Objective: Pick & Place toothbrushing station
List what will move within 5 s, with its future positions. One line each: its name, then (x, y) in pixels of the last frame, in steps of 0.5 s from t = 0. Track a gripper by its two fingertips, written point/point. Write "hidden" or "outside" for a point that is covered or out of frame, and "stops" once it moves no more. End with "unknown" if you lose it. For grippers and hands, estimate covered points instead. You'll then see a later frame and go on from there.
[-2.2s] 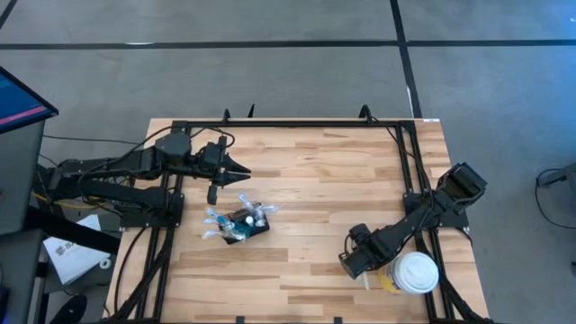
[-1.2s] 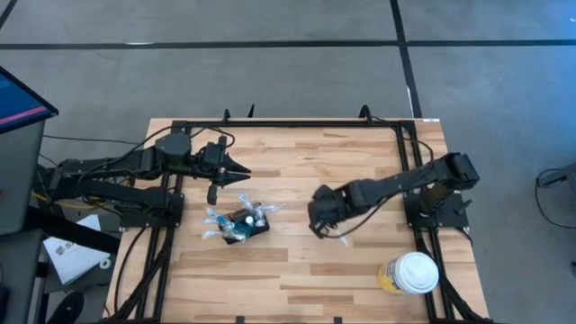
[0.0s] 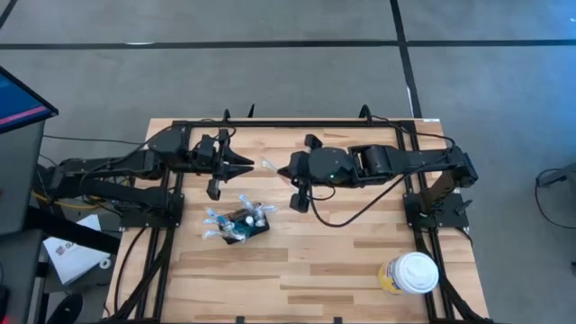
orange toothbrush in clear wrapper: (279, 175) (277, 175) (276, 175) (274, 176) (273, 176) (271, 176) (264, 177) (256, 178) stops
robot's left gripper: (254, 163)/(253, 167) (266, 170)/(265, 175) (268, 170)/(266, 178) (269, 168)/(266, 177) (271, 167)/(269, 176) (270, 169)/(269, 170) (268, 171)/(268, 171) (256, 172)/(256, 172) (252, 168)/(252, 168) stops
robot's right gripper: (279, 172)/(279, 172) (275, 170)/(275, 170) (275, 170)/(275, 170) (274, 175)/(274, 175) (271, 170)/(271, 170) (270, 170)/(270, 170) (270, 173)/(271, 168) (280, 173)/(283, 158) (296, 161)/(298, 147) (300, 168)/(301, 156) (313, 190)/(313, 179)

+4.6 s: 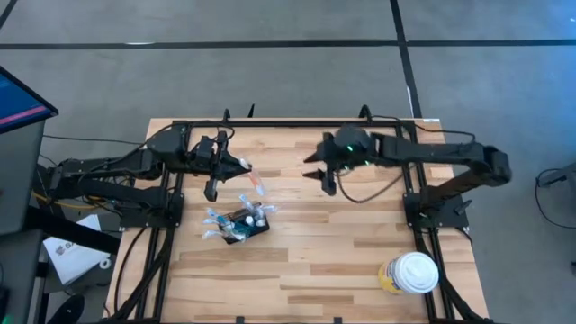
orange toothbrush in clear wrapper: (252, 177) (252, 178) (246, 180) (235, 181) (223, 183) (221, 200) (218, 208) (222, 212) (223, 215) stops
robot's left gripper: (252, 168)/(252, 168) (252, 170)/(252, 170) (251, 174)/(251, 174) (232, 170)/(232, 171) (226, 175)/(226, 175) (225, 190)/(225, 190) (221, 199)/(221, 200) (224, 203)/(224, 203) (225, 207)/(225, 207) (223, 212)/(223, 212) (224, 211)/(224, 212)
robot's right gripper: (302, 174)/(303, 161) (315, 191)/(315, 179) stops

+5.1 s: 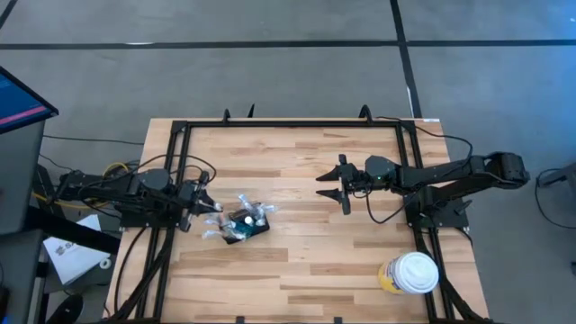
robot's left gripper: (224, 210)/(224, 210) (227, 210)/(227, 210) (227, 213)/(226, 213) (227, 215)/(226, 216) (227, 215)/(226, 216) (229, 216)/(227, 220) (229, 216)/(227, 220) (229, 214)/(227, 220) (229, 207)/(226, 216) (225, 198)/(221, 209) (224, 172)/(224, 182)

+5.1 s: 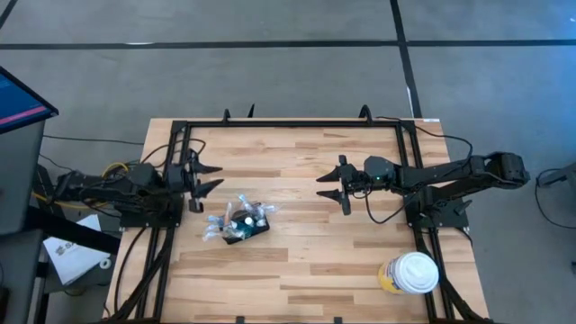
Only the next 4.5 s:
robot's left gripper: (223, 169)/(225, 179) (227, 155)/(229, 161) (229, 157)/(231, 161) (231, 171)/(232, 176) (230, 177)/(232, 182) (231, 180)/(232, 185) stops
robot's right gripper: (316, 193)/(316, 181) (316, 193)/(316, 181) (316, 193)/(316, 181) (317, 194)/(317, 183) (324, 199)/(323, 188) (340, 199)/(338, 188) (359, 199)/(355, 188) (363, 200)/(360, 189) stops

